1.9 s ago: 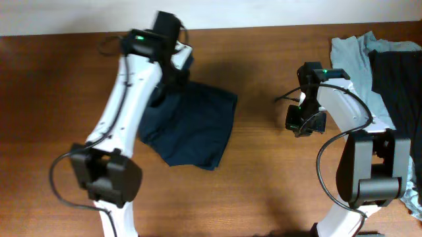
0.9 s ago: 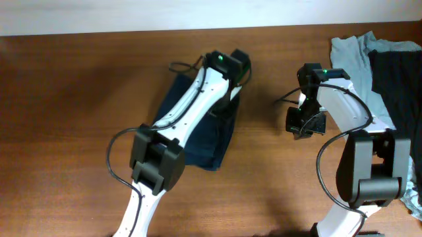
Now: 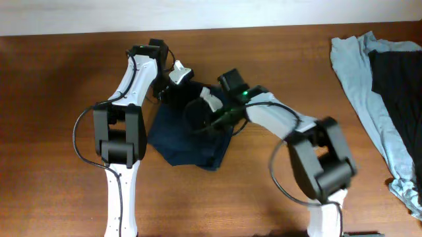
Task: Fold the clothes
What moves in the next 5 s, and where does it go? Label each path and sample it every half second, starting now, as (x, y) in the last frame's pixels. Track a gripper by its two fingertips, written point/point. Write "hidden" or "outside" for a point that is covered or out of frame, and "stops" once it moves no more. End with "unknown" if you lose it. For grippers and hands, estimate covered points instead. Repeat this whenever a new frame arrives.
navy blue garment: (191, 126) (187, 125) (188, 127) (189, 129) (188, 131) (188, 131) (188, 131) (197, 133) (156, 119) (86, 121) (86, 119)
robot's left gripper: (185, 104)/(189, 105) (172, 107)/(177, 107) (158, 106)/(166, 104) (166, 139)/(171, 138) (153, 120)/(160, 118) (104, 117)/(136, 116) (143, 135)/(166, 129) (173, 129)/(175, 128) (135, 114)/(135, 113) (69, 143)/(69, 143) (64, 143)/(63, 142)
robot's right gripper: (196, 133)/(196, 133) (219, 149)/(219, 149) (201, 106)/(201, 106) (227, 108)/(227, 108) (265, 112)/(266, 112) (285, 105)/(287, 105) (285, 115)/(293, 114) stops

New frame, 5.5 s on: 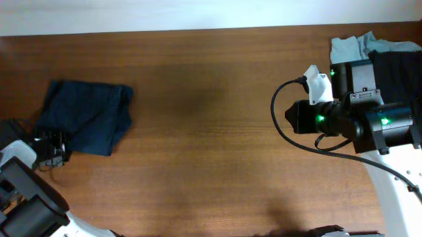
navy blue garment: (86, 117) (85, 119) (85, 119) (85, 119) (78, 118) stops
robot's left gripper: (73, 149)/(73, 136) (68, 152)/(71, 139) (68, 106)/(74, 104) (105, 115)/(105, 115) (96, 111)/(96, 111) (82, 86)/(89, 85) (92, 90)/(130, 109) stops
robot's right gripper: (286, 115)/(292, 115) (287, 115)/(292, 115) (286, 112)/(292, 112) (286, 112)/(292, 112) (286, 112)/(292, 112) (296, 94)/(303, 94) (306, 113)/(347, 107) (305, 120)/(346, 115) (326, 129)/(375, 120) (296, 173)/(331, 166) (285, 175)/(317, 168)

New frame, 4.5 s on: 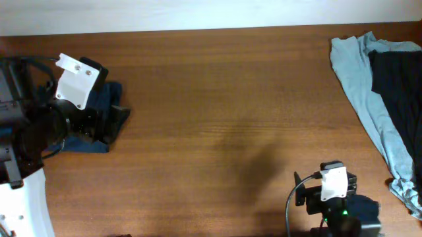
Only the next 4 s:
robot's left gripper: (90, 92)/(129, 111) (90, 92)/(129, 111) (91, 92)/(129, 111) (113, 83)/(151, 110) (120, 146)/(156, 161) (127, 153)/(161, 164) stops
robot's right gripper: (296, 173)/(331, 166) (285, 175)/(317, 168) stops

